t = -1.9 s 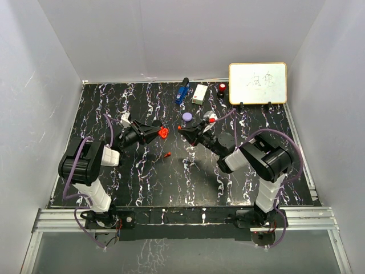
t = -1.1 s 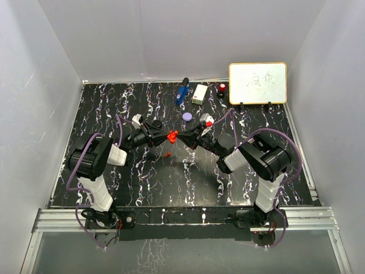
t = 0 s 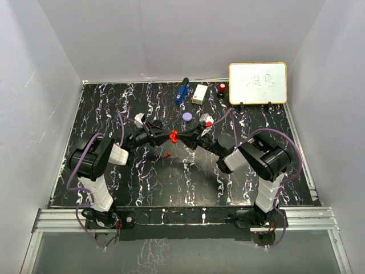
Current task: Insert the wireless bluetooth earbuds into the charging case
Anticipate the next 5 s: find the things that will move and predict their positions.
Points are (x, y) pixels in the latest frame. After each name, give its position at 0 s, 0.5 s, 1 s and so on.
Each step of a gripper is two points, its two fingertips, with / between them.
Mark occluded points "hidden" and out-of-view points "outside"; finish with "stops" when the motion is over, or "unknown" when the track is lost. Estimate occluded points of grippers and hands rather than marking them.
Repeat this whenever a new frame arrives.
red charging case: (173, 136) (174, 136) (174, 136) (174, 136) (173, 135) (157, 134) (147, 132) (144, 131) stops
red earbud: (176, 133) (176, 132) (176, 132) (176, 133) (175, 133) (159, 132) (149, 131) (147, 130) stops
robot's left gripper: (173, 135)/(173, 132) (173, 134)/(173, 132) (173, 134)/(173, 132) (173, 134)/(173, 132) (170, 132)/(169, 129) (155, 133)/(154, 130) (145, 131)/(144, 128) (142, 130)/(141, 127) stops
robot's right gripper: (176, 134)/(177, 133) (176, 133)/(177, 132) (176, 133)/(177, 132) (176, 134)/(178, 132) (181, 133)/(184, 128) (168, 141)/(174, 137) (166, 158)/(173, 156) (164, 158)/(170, 156) (160, 154)/(167, 153) (162, 151)/(169, 149) (162, 152)/(168, 148)

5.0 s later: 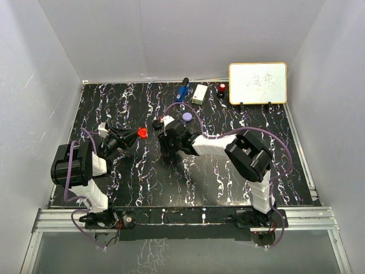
red charging case: (142, 133) (140, 133) (140, 133) (140, 133) (140, 134) (149, 134) (163, 134) (170, 133) (172, 135) stops
red earbud: (144, 131) (143, 131) (143, 131) (143, 131) (143, 132) (151, 132) (165, 132) (171, 130) hidden hidden hidden
robot's left gripper: (140, 131)/(139, 129) (138, 132)/(137, 129) (138, 132)/(137, 130) (138, 132)/(137, 130) (138, 133)/(137, 130) (151, 130)/(151, 128) (161, 132)/(160, 129) (168, 130)/(168, 127) (171, 133)/(170, 130) stops
robot's right gripper: (162, 152)/(168, 148) (161, 154)/(166, 151) (162, 153)/(166, 150) (162, 153)/(166, 151) (164, 152)/(166, 150) (174, 133)/(176, 132) (177, 123)/(178, 122) (174, 131)/(175, 130) stops

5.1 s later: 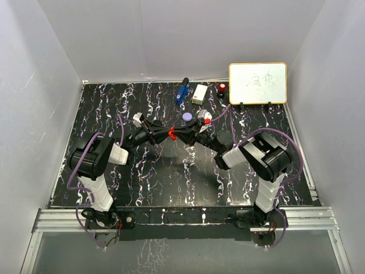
red charging case: (172, 134) (173, 135) (173, 135) (173, 135) (173, 134) (174, 133) (176, 131) (178, 128) (180, 124) (180, 123) (179, 128)
red earbud: hidden hidden hidden hidden (175, 131) (176, 131) (178, 129) (180, 126) (182, 123) hidden hidden
red earbud: hidden hidden hidden hidden hidden (176, 135) (177, 133) (179, 130) (181, 126) hidden hidden
robot's left gripper: (172, 131)/(172, 129) (172, 132)/(172, 130) (173, 132)/(172, 130) (173, 132)/(172, 129) (173, 132)/(172, 129) (173, 132)/(172, 129) (173, 123)/(172, 121) (180, 119)/(180, 117) (179, 121)/(178, 119) (178, 124)/(177, 121) (176, 127)/(175, 124)
robot's right gripper: (173, 130)/(174, 129) (173, 130)/(173, 129) (173, 130)/(174, 129) (173, 130)/(174, 129) (172, 132)/(174, 129) (172, 131)/(176, 124) (183, 128)/(193, 118) (177, 140)/(194, 129) (175, 129)/(193, 121) (180, 125)/(198, 118) (188, 122)/(207, 117)

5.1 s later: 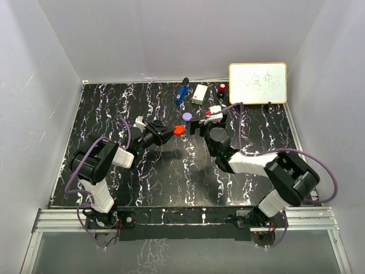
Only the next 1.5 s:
red charging case: (179, 130) (179, 136) (175, 138) (171, 141)
robot's left gripper: (176, 131)/(176, 128) (174, 135)/(176, 132) (168, 140)/(173, 136) (136, 128)/(151, 118)
robot's right gripper: (192, 118)/(213, 115) (201, 114)/(223, 112) (201, 118)/(222, 116) (205, 122)/(225, 122)

